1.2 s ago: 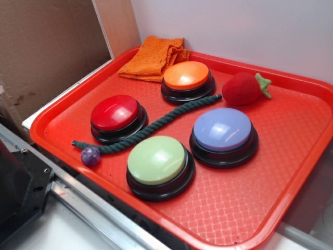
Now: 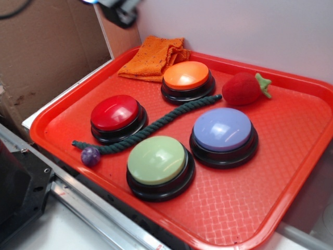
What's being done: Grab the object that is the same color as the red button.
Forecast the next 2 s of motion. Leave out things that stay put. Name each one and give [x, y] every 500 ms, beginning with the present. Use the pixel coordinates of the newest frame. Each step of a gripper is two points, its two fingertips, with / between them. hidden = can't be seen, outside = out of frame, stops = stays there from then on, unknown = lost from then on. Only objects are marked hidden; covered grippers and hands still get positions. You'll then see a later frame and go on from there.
robot's right gripper: [98, 3]/[128, 20] [170, 32]/[194, 54] [218, 51]/[243, 73] [237, 70]/[260, 92] [243, 84]/[262, 105]

